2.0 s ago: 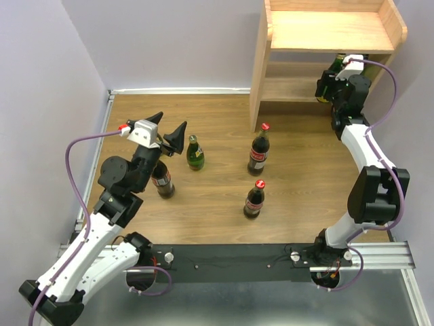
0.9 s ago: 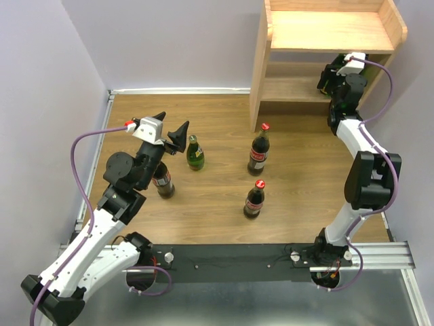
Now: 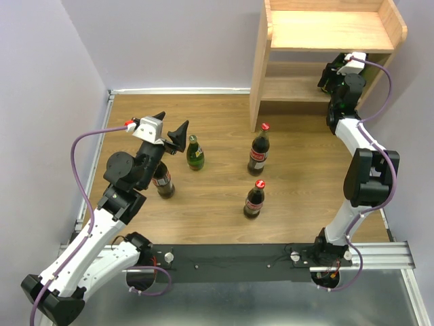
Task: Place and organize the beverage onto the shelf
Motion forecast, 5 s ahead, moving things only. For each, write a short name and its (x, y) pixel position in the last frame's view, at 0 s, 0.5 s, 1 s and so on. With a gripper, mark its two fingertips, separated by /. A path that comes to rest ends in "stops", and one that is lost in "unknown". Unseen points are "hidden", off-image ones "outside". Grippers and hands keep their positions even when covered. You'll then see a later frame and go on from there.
robot's left gripper: (166, 112)/(188, 120) (165, 112)/(187, 120) (165, 112)/(187, 120) (164, 112)/(186, 120) (164, 112)/(186, 120) (168, 111)/(190, 120) (185, 108)/(204, 116) (193, 119)/(209, 124) (189, 125)/(205, 130) (188, 130)/(203, 134) (190, 134)/(202, 137)
robot's right gripper: (325, 70)/(344, 72) (324, 70)/(346, 73) (325, 69)/(348, 71) (332, 62)/(357, 65) (336, 63)/(361, 66) (337, 76)/(364, 78) (306, 122)/(330, 109) (293, 159)/(310, 145) stops

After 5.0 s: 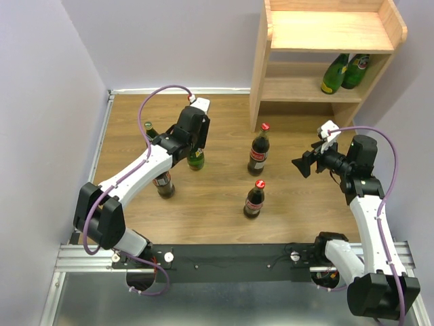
green bottle with red label: (195, 153) (195, 153) (195, 153) (195, 153) (195, 148) (197, 139) (202, 134) (207, 130) (212, 125) stops
robot's left gripper: (190, 134)/(202, 137) (192, 137)/(198, 139) (192, 138)/(198, 139) (189, 139)/(199, 142) (191, 140)/(197, 142) (193, 126)/(200, 128) (200, 109)/(208, 112) (208, 104)/(215, 106) stops
robot's right gripper: (293, 160)/(311, 145) (293, 160)/(311, 145) (293, 160)/(312, 145) (293, 160)/(312, 145) (294, 160)/(312, 145) (295, 148)/(312, 132) (282, 125)/(292, 106) (229, 132)/(234, 110) (210, 134)/(219, 114) (205, 134)/(216, 116) (204, 133)/(213, 118)

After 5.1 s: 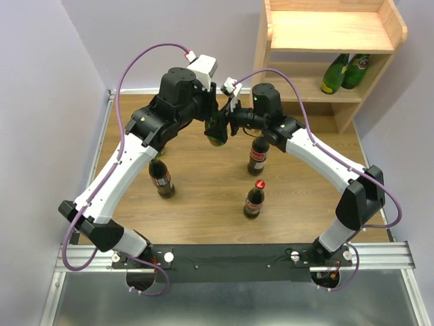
green bottle with red label: (216, 124) (214, 126) (216, 128) (221, 124) (249, 105) (288, 88) (304, 92) (309, 92) (310, 87) (311, 82) (312, 79)
robot's left gripper: (210, 102)/(217, 105) (211, 102)/(218, 104) (209, 89)/(221, 93) (195, 88)/(215, 95) (176, 93)/(199, 101) (171, 108)/(193, 116) (172, 118)/(194, 125) stops
robot's right gripper: (204, 133)/(212, 118) (203, 134)/(210, 120) (205, 137)/(212, 123) (211, 133)/(218, 119) (237, 111)/(247, 99) (272, 92)/(286, 82) (292, 96)/(310, 89) (296, 96)/(314, 91) (298, 90)/(316, 85) (300, 83)/(318, 79) (300, 81)/(318, 77)

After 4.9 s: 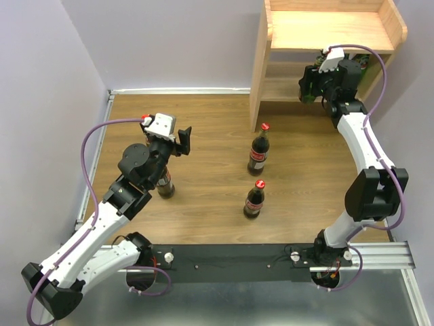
robot's right gripper: (300, 81)/(318, 77) (299, 77)/(317, 74) (301, 74)/(319, 71) (303, 72)/(322, 70) (303, 71)/(321, 68) (303, 70)/(321, 68) (301, 70)/(319, 68) (301, 70)/(319, 68) (300, 70)/(319, 68) (300, 69)/(319, 67) (300, 68)/(322, 66)

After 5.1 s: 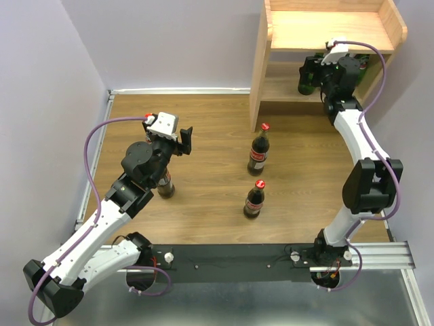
green bottle with yellow label: hidden hidden hidden hidden (154, 140) (154, 140) (154, 140) (154, 140) (154, 140) (154, 140) (160, 126)
robot's left gripper: (170, 120)/(192, 127) (170, 120)/(191, 127) (169, 120)/(191, 126) (155, 96)/(179, 100) (137, 90)/(157, 89) (132, 105)/(150, 103) (136, 114)/(150, 112) (142, 122)/(154, 120) (143, 126)/(153, 125) (146, 126)/(152, 125) (151, 112)/(158, 112)
robot's right gripper: (300, 68)/(323, 66) (304, 67)/(327, 64) (307, 76)/(331, 72) (303, 108)/(328, 96) (289, 148)/(306, 135) stops

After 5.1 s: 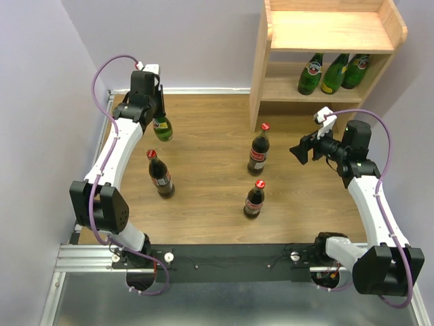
green bottle with yellow label: (161, 124) (179, 120) (195, 120) (208, 121) (213, 120) stops
robot's left gripper: (154, 109)/(161, 108) (174, 101)/(181, 101) (194, 99)/(201, 100) (205, 102)/(212, 104) (210, 96)/(217, 98) (208, 92)/(215, 94) (208, 92)/(215, 94) (208, 92)/(215, 94) (208, 92)/(215, 94) (209, 90)/(219, 92) (205, 87)/(218, 91)
robot's right gripper: (291, 149)/(307, 137) (291, 149)/(307, 136) (291, 146)/(307, 132) (284, 118)/(296, 99) (225, 127)/(232, 106) (208, 126)/(220, 107) (202, 130)/(216, 113) (201, 128)/(211, 117) stops

